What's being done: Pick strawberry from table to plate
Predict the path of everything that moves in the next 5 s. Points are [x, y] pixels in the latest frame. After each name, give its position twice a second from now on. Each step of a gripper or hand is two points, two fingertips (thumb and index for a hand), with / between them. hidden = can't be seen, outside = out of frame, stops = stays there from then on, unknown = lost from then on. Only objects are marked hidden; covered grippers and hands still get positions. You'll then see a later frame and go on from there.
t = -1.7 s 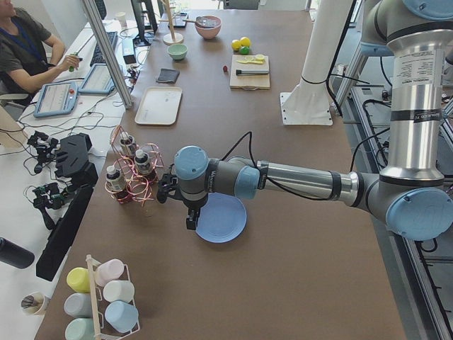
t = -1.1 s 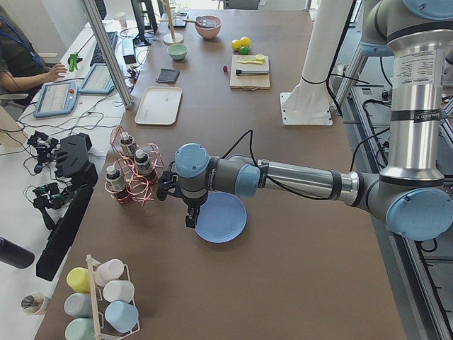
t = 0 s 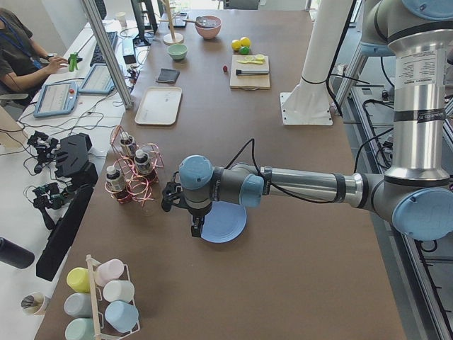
blue plate: [220, 217] [220, 217] [220, 217] [220, 217] [220, 217] [220, 217] [220, 217] [220, 217] [219, 217] [219, 213] [218, 197]
hand on the left: [63, 58]/[69, 62] [65, 58]/[71, 61] [67, 58]/[73, 61] [66, 58]/[71, 61] [61, 60]/[65, 62] [56, 61]/[59, 64] outside outside outside outside outside
hand on the right: [59, 57]/[63, 59] [61, 57]/[66, 58] [64, 57]/[69, 57] [63, 57]/[68, 58] [59, 58]/[64, 60] [56, 60]/[60, 62] [54, 65]/[57, 67] stops
robot's left gripper: [199, 232]/[204, 208] [199, 234]/[204, 210] [198, 232]/[203, 207] [199, 233]/[204, 209] [198, 244]/[204, 220] [198, 254]/[203, 230] [202, 256]/[208, 234] [205, 253]/[211, 234] [208, 247]/[210, 241] [209, 240]/[209, 238] [209, 216]/[209, 215]

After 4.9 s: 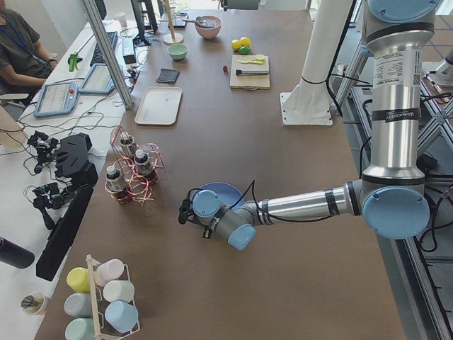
blue plate: [219, 207] [217, 172] [215, 136] [216, 114] [221, 110] [226, 106] stops
robot's left gripper: [210, 225]/[211, 224] [208, 186]/[208, 185] [213, 151]/[213, 151] [218, 126]/[218, 125] [229, 120]/[229, 119] [232, 119]/[232, 118] [233, 118]/[233, 118] [233, 118]/[233, 117] [233, 121]/[231, 109] [223, 120]/[220, 105] [206, 139]/[207, 123]
robot's right gripper: [226, 14]/[223, 10] [222, 20]/[220, 16] [219, 31]/[218, 27] [217, 46]/[216, 41] [221, 62]/[220, 56] [224, 69]/[223, 62] [226, 72]/[224, 65] [225, 73]/[224, 70] [224, 70]/[223, 68] [220, 66]/[220, 64] [223, 79]/[223, 76]

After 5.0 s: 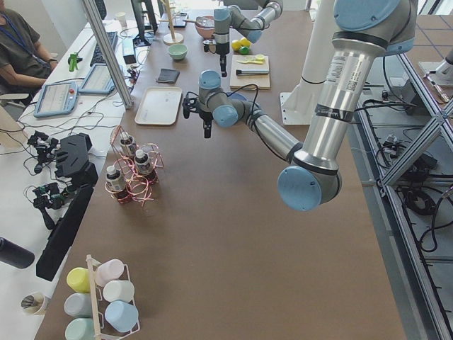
red strawberry: [224, 75] [226, 89] [228, 102] stops
robot's left gripper: [206, 139]/[207, 123] [197, 161]/[200, 145] [196, 170]/[199, 153] [196, 171]/[200, 154] [196, 171]/[200, 154] [196, 171]/[199, 154] [190, 175]/[194, 157] [179, 195]/[186, 174] [187, 218]/[192, 195] [193, 227]/[197, 203] [194, 227]/[198, 203]
robot's right gripper: [223, 79]/[223, 76] [226, 94]/[226, 92] [227, 105]/[227, 102] [227, 108]/[227, 105] [227, 109]/[227, 105] [223, 105]/[224, 98] [208, 59]/[209, 54] [210, 24]/[209, 19] [218, 5]/outside stops

